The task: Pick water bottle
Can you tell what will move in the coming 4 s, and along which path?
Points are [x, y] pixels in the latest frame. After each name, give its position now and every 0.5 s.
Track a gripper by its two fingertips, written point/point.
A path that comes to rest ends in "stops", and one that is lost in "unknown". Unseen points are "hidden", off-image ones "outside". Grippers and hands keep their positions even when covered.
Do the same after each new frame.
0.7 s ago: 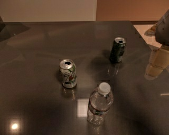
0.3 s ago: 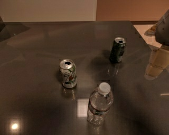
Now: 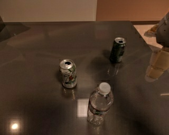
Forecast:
clear plastic water bottle: [100, 105] [100, 105] [100, 105] [100, 105] [100, 105] [100, 105] [101, 99] [103, 92] [106, 84]
robot gripper: [144, 35]/[149, 80] [133, 43]/[141, 91] [119, 53]/[132, 105] [107, 63]/[124, 121] [97, 70]/[117, 133] [91, 77]/[109, 132] [90, 77]/[105, 123] [91, 75]/[103, 110] [92, 74]/[101, 96]

